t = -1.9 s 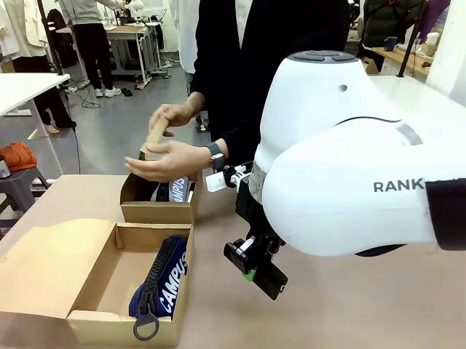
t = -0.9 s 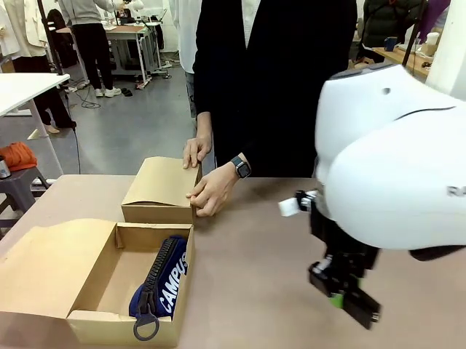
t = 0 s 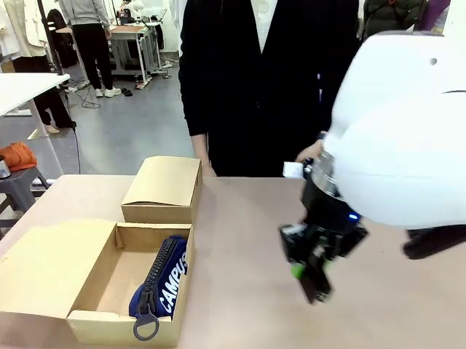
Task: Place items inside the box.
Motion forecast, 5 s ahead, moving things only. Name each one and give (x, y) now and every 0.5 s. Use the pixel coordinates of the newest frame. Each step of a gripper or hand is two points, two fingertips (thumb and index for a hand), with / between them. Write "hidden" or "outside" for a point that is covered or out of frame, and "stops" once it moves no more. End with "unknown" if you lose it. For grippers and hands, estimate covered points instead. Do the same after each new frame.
black stapler: (309, 273) (177, 256) (141, 252) (135, 253) (133, 257) (137, 273) (138, 276) stops
hand on the left: (215, 178)/(211, 186) outside outside outside outside outside outside (226, 180)/(221, 188) (231, 178)/(225, 187) stops
hand on the right: (296, 163)/(299, 173) outside outside outside outside outside outside (313, 179)/(317, 187) outside (323, 179)/(327, 188) (320, 179)/(324, 188)
robot's right gripper: (319, 272)/(298, 274) (188, 248)/(168, 244) (144, 255)/(123, 252) (144, 253)/(124, 249) (148, 258)/(125, 250) (152, 259)/(118, 249) (151, 255)/(110, 240) (155, 222)/(113, 199) (274, 216)/(253, 177) (343, 191)/(343, 148) (407, 223)/(413, 184)

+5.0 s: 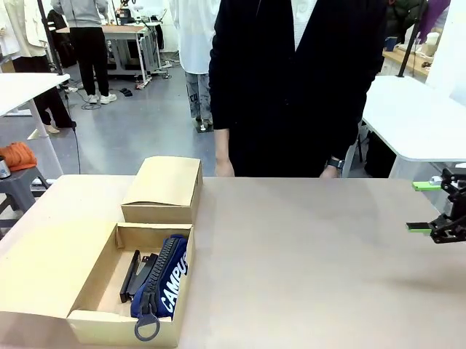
hand on the right: (320, 179)/(324, 188) (313, 179)/(317, 188) (310, 179)/(314, 188) (309, 179)/(313, 188) (309, 179)/(313, 188) (312, 180)/(316, 188) (317, 181)/(321, 190) (321, 182)/(324, 191) stops
robot's left gripper: outside outside outside outside (24, 176)/(43, 185) (10, 198)/(24, 169) (13, 200)/(29, 173) outside/(9, 200) outside (1, 276)/(11, 247) (23, 246)/(30, 222)
robot's right gripper: (407, 223)/(413, 184) (400, 210)/(407, 171) stops

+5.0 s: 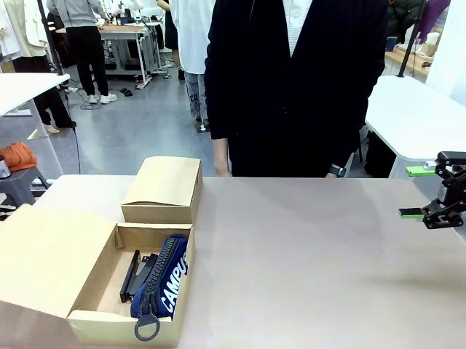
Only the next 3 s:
cardboard box with hinged lid: (96, 275) (95, 266) (107, 270) (122, 279) (135, 285) stops
hand on the left: (232, 180)/(226, 190) (233, 180)/(228, 189) (230, 179)/(225, 189) (225, 179)/(220, 188) (221, 179)/(216, 188) (215, 179)/(210, 188) (211, 180)/(206, 188)
hand on the right: (323, 185)/(327, 193) (324, 185)/(328, 193) (322, 184)/(326, 193) (320, 184)/(324, 192) (318, 183)/(322, 192) (314, 184)/(317, 192) (311, 184)/(315, 193)
robot's left gripper: (23, 246)/(30, 222) (19, 230)/(31, 206) (66, 208)/(78, 186) (136, 234)/(144, 212) (161, 251)/(166, 226) (154, 247)/(161, 223) (81, 211)/(100, 193)

